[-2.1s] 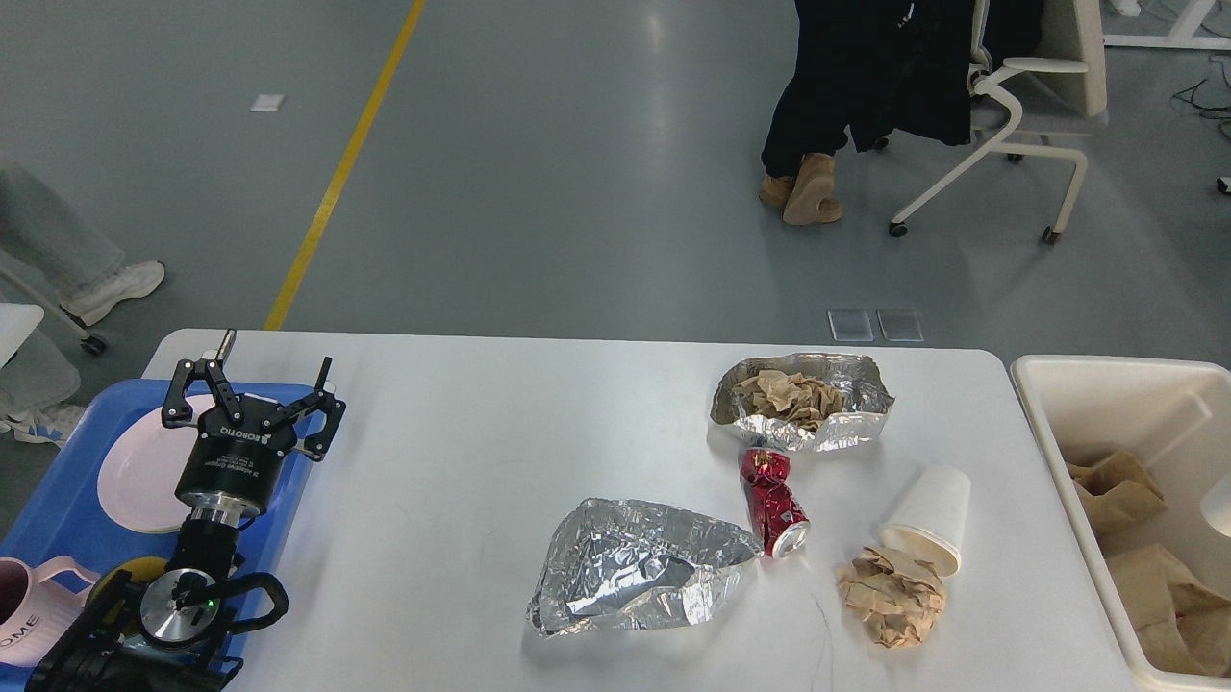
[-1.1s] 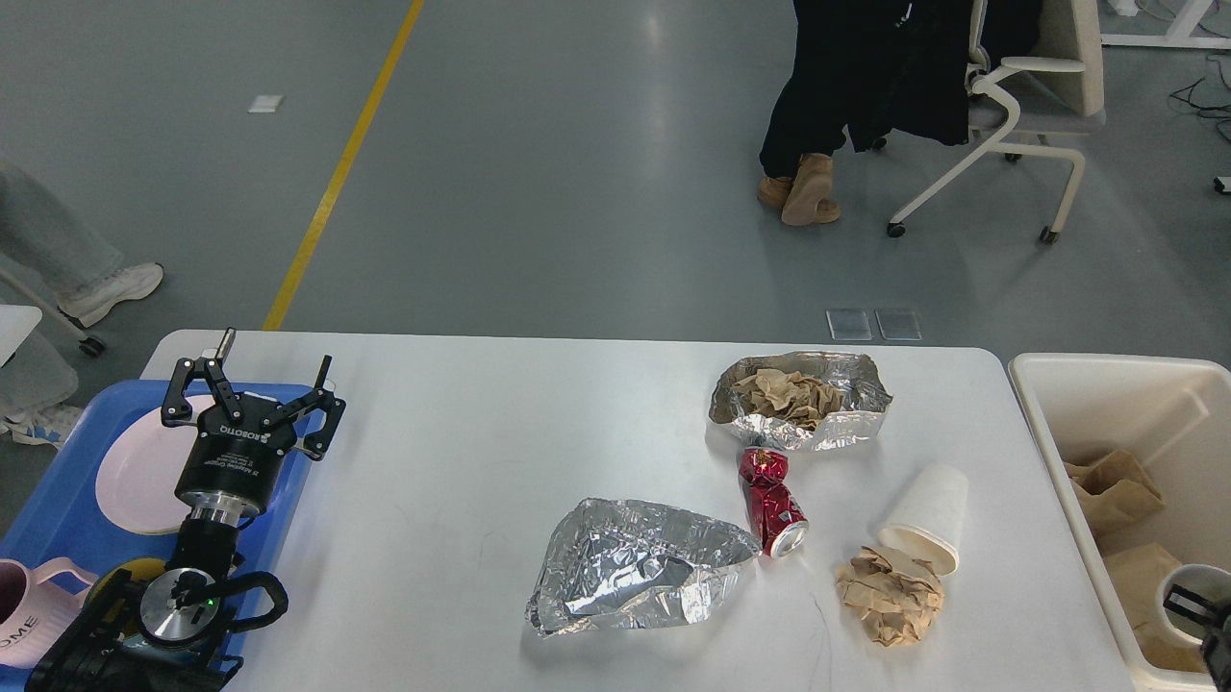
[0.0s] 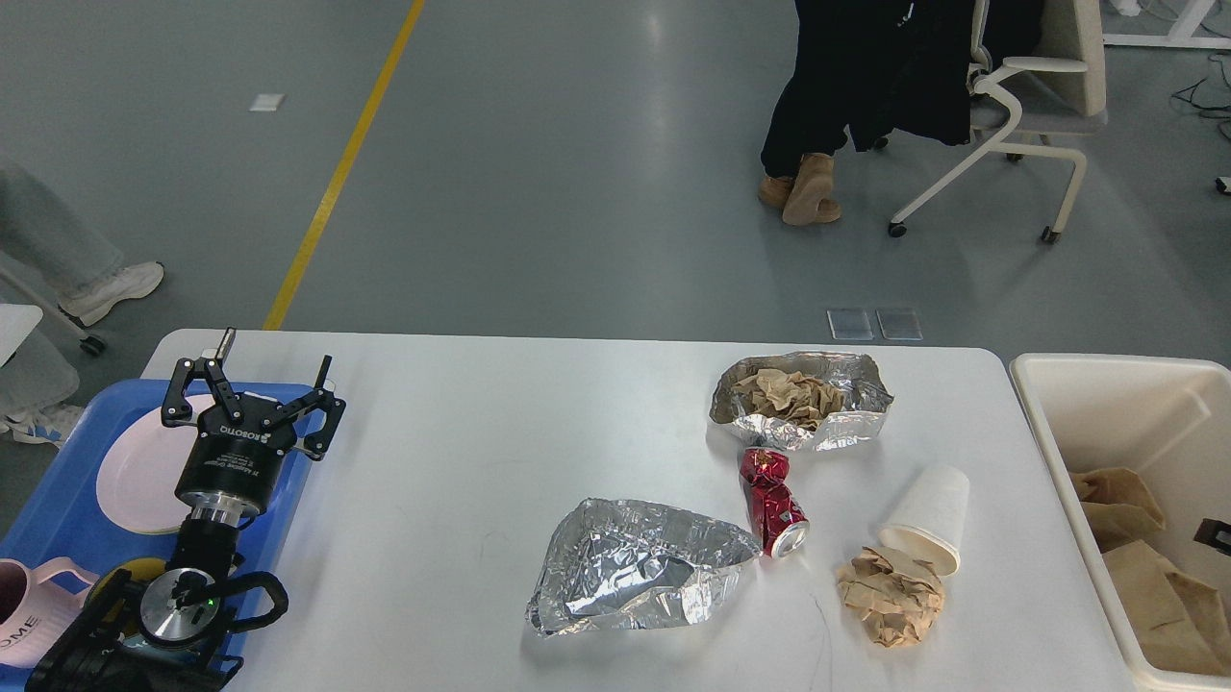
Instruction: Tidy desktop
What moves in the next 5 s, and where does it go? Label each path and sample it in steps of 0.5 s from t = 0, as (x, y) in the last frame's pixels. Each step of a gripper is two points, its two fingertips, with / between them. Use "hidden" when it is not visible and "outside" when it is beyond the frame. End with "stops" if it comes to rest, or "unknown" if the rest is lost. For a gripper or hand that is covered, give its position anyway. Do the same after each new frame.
crushed red can: (773, 504) (773, 504) (773, 504) (773, 504) (773, 504) (773, 504) (773, 504) (773, 506) (773, 510) (777, 532) (777, 532)
robot's right gripper: (1229, 546)/outside (1174, 425)/outside (1041, 331)/(1173, 302) (980, 421)/(1111, 394) (924, 357)/(1042, 342) (877, 307)/(940, 367) (805, 378)/(848, 436) (803, 420)/(842, 473) (829, 452)/(829, 452) (836, 448)/(836, 448) (833, 416)/(833, 416)

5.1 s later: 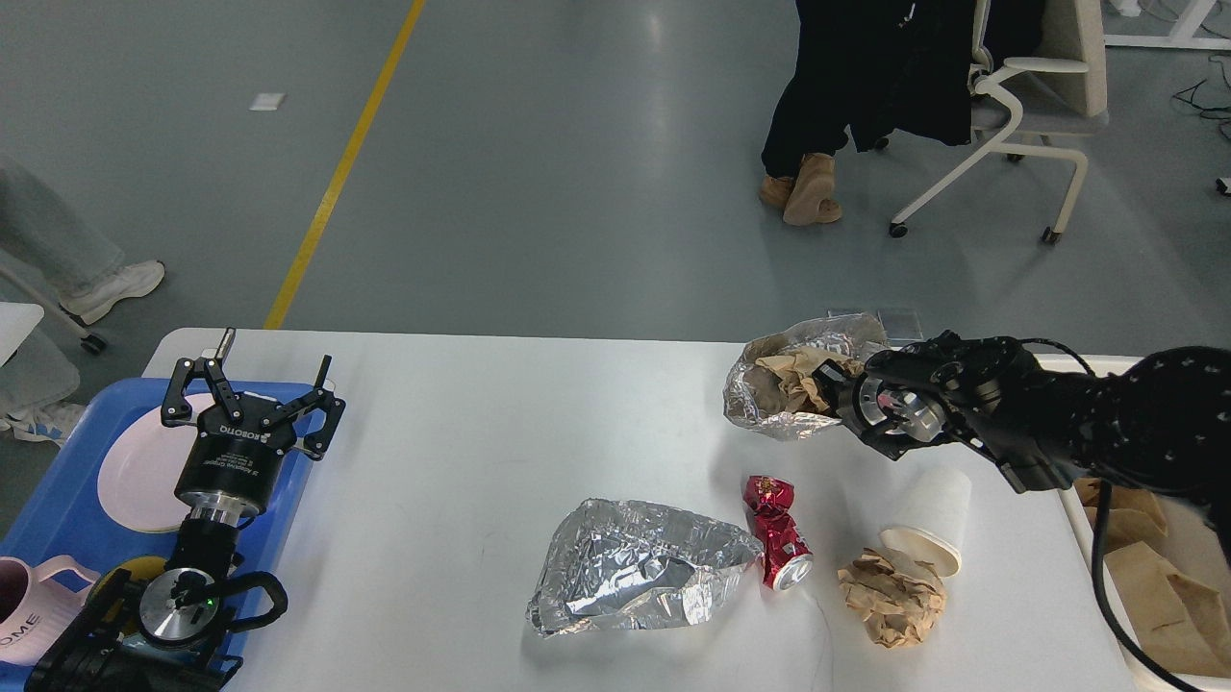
foil tray with brown paper: (808, 375) (883, 370) (970, 385) (1096, 395) (1202, 474) (1194, 558) (1182, 566) (1175, 575) (1168, 572) (1152, 580) (1142, 584)
robot's right gripper: (837, 408)/(837, 408) (939, 368)/(939, 368) (1060, 407)/(1060, 407) (1159, 395)/(1159, 395) outside outside outside (1220, 622)/(1220, 622) (1189, 561)/outside (1205, 541)/outside (1158, 422)/outside

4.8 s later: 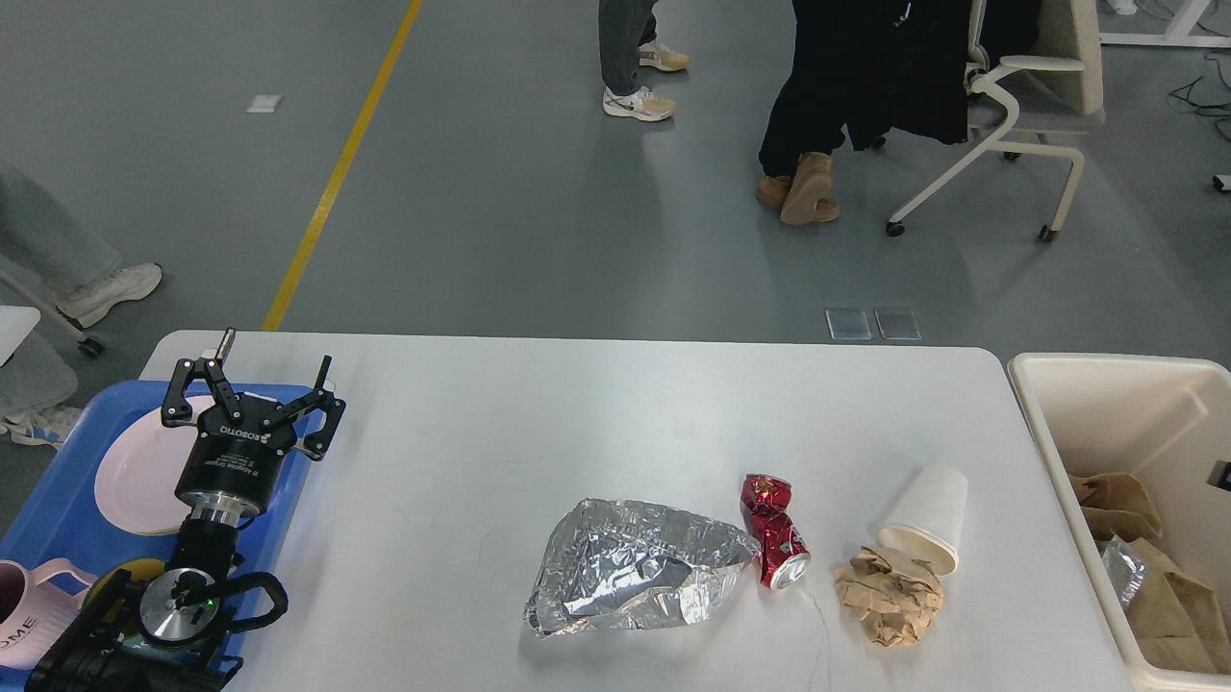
crumpled aluminium foil: (637, 567) (637, 567) (637, 567) (637, 567) (637, 567) (637, 573) (643, 593) (673, 627) (687, 616) (725, 546) (861, 458)
robot's right gripper: outside (1087, 383)/(1202, 356) (964, 392)/(1094, 374) (962, 418)/(1091, 400) (765, 499)/(856, 501) (695, 550)/(771, 567) (723, 615)/(724, 616) (726, 627)/(726, 627) (735, 631)/(735, 631) (769, 551)/(769, 551) (924, 416)/(924, 416)

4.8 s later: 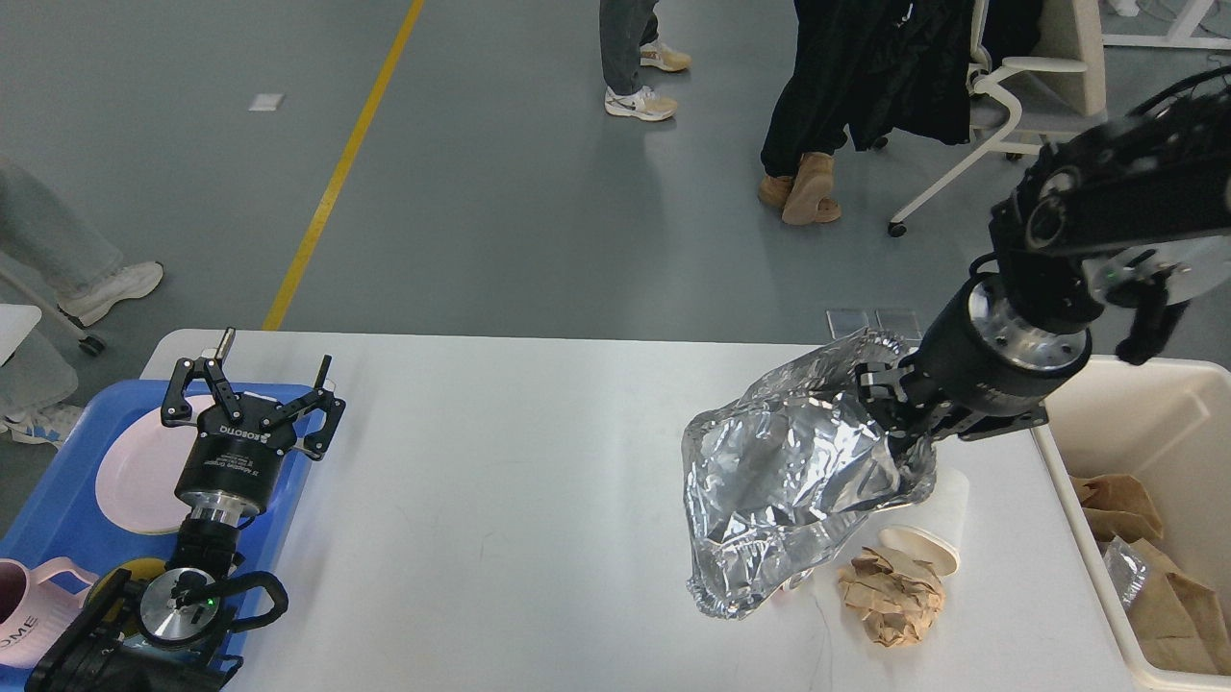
crumpled aluminium foil: (800, 471) (974, 433) (1140, 405) (1202, 505) (1184, 558) (1171, 562) (1162, 555) (1145, 536) (1130, 511) (1121, 500) (1110, 494)
robot's right gripper: (892, 440)/(892, 440) (986, 406)/(986, 406) outside outside outside (1204, 613)/(1204, 613) (1178, 622)/(1178, 622) (1155, 568)/outside (1203, 525)/outside (1192, 412)/outside (1062, 330)/(1190, 308)

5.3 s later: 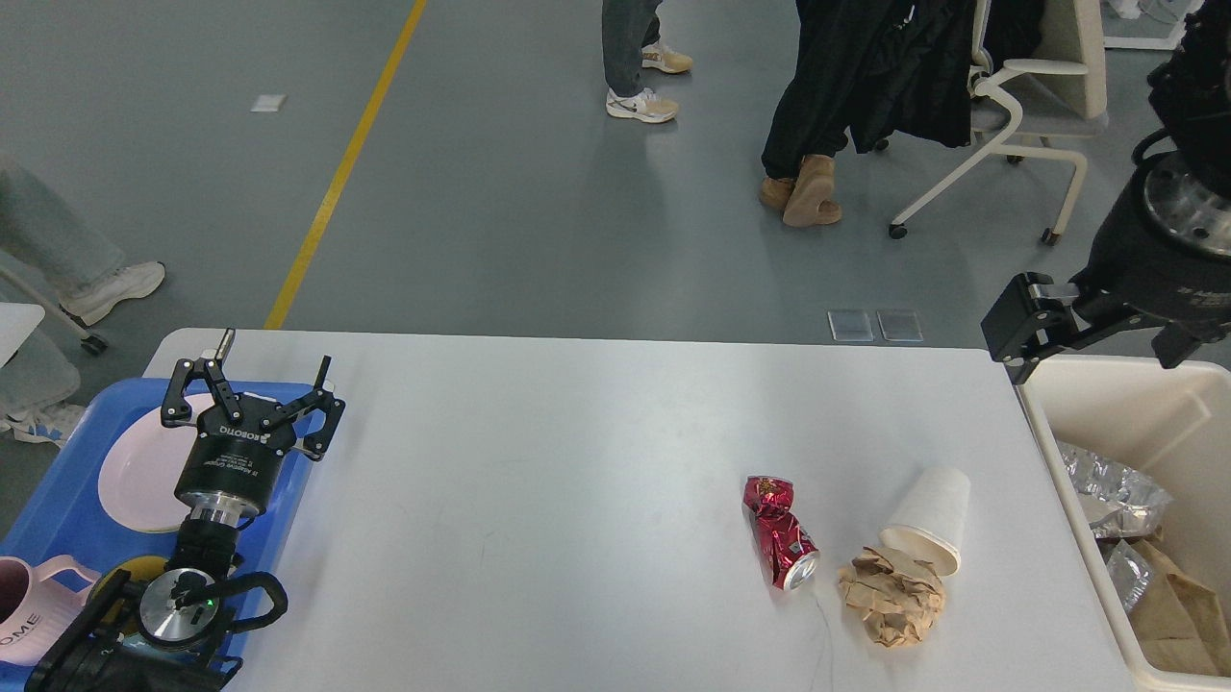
crumpled brown paper ball: (891, 596) (891, 596) (890, 595) (887, 594) (881, 586) (887, 598) (900, 596) (978, 510) (1033, 459) hidden (1219, 565)
robot's right gripper: (1003, 373)/(1137, 357) (958, 433)/(1077, 429) (904, 535)/(1000, 539) (858, 590)/(941, 607) (874, 597)/(882, 599) (881, 613)/(881, 613) (887, 616)/(887, 616) (969, 534)/(969, 534) (1074, 464)/(1074, 464) outside outside

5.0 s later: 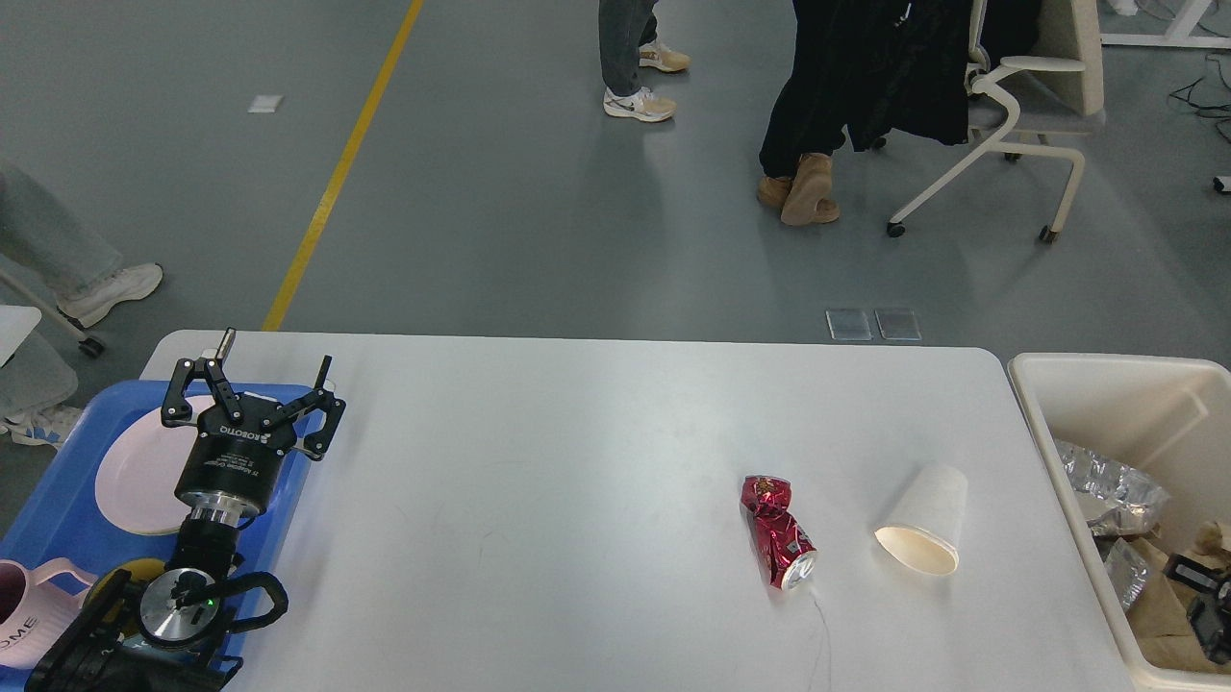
crumpled brown paper ball: (1219, 565) (1180, 590) (1176, 607) (1173, 620) (1171, 634) stops
robot's right gripper: outside (1219, 617)/(1219, 617) (1187, 567)/outside (1195, 561)/outside (1197, 503)/outside (1090, 398)/(1210, 391) (1027, 366)/(1159, 362) (1033, 372)/(1162, 369) (970, 397)/(1068, 411) (907, 502)/(987, 519) (880, 510)/(955, 530)

